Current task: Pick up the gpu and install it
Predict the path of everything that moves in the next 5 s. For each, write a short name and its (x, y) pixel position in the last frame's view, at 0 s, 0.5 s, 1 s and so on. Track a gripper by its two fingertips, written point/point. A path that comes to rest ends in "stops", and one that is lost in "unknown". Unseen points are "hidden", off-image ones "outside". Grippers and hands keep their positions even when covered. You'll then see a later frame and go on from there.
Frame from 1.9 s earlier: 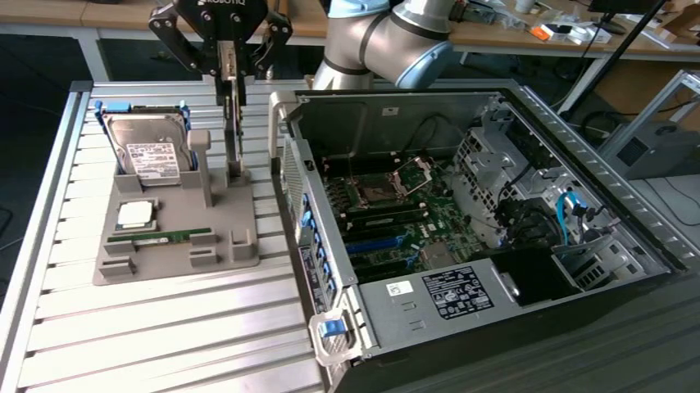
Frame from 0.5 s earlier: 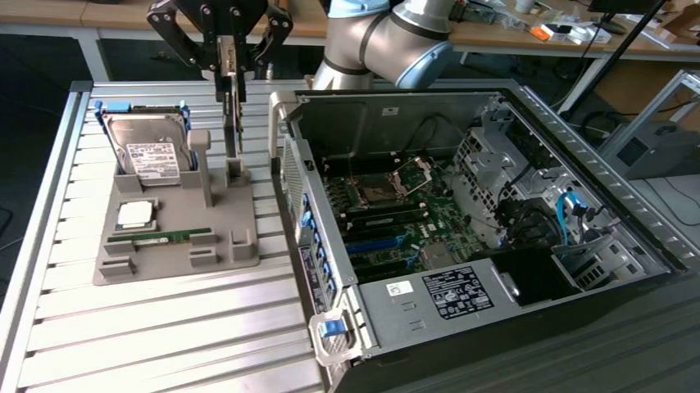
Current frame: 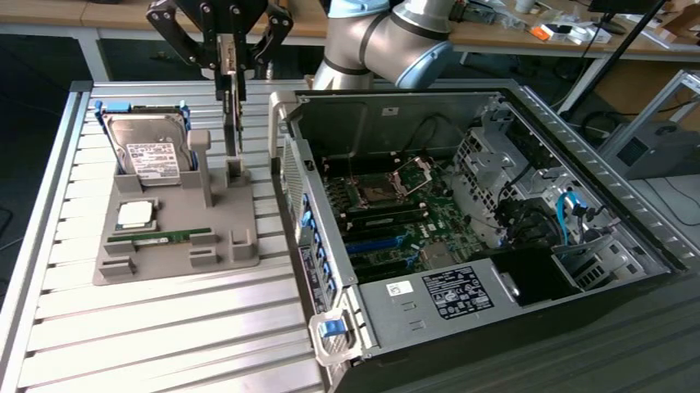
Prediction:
graphics card: (231, 98) (239, 100) (252, 102) (259, 102) (261, 102) (263, 102) (267, 102) (269, 102) (272, 102) (275, 102) (278, 102)
gripper: (239, 94)/(223, 94) (245, 98)/(229, 98) (262, 98)/(246, 98) (264, 98)/(249, 98) (266, 98)/(251, 98) (268, 98)/(253, 98) (271, 98)/(255, 98) (273, 98)/(257, 98) (275, 98)/(260, 98) (278, 98)/(263, 98) (281, 98)/(266, 98)

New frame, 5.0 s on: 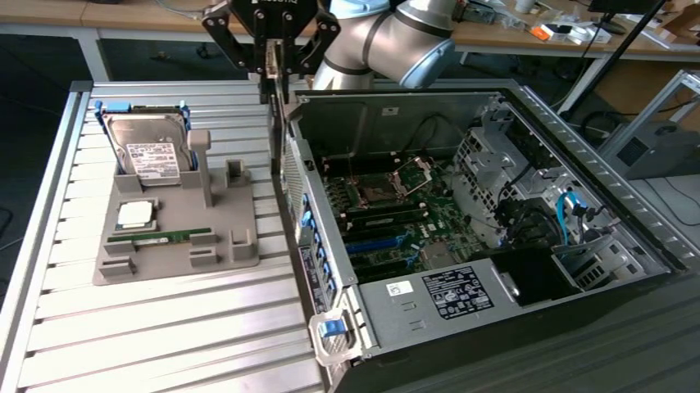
graphics card: (278, 102) (281, 102) (283, 102) (286, 102) (289, 102) (291, 102) (293, 102) (295, 102) stops
gripper: (281, 98)/(266, 98) (283, 98)/(268, 98) (286, 97)/(272, 97) (288, 97)/(274, 97) (291, 97)/(276, 97) (293, 97)/(278, 97) (294, 97)/(280, 97) (296, 97)/(281, 97) stops

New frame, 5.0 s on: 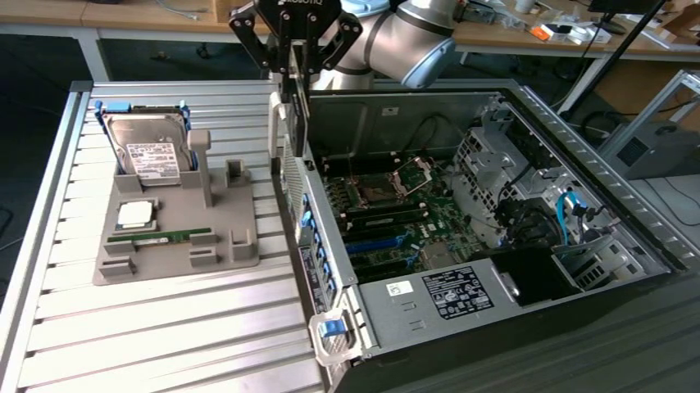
graphics card: (301, 102) (303, 102) (304, 102) (307, 102) (309, 102) (311, 102) (313, 102) (315, 102) (317, 102) stops
gripper: (301, 97)/(287, 97) (303, 97)/(288, 97) (304, 97)/(290, 97) (306, 97)/(292, 97) (308, 97)/(294, 97) (310, 97)/(296, 97) (312, 97)/(298, 97) (314, 97)/(300, 97) (316, 97)/(302, 97) stops

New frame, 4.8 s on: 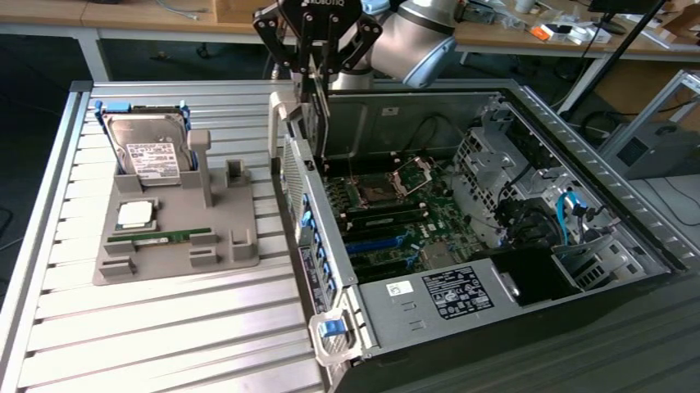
graphics card: (320, 102) (322, 102) (324, 102) (326, 102) (328, 103) (330, 103) (332, 103) (333, 104) stops
gripper: (319, 97)/(305, 97) (321, 96)/(307, 96) (323, 96)/(309, 96) (325, 97)/(311, 97) (327, 97)/(313, 97) (329, 97)/(315, 97) (331, 97)/(317, 97) stops

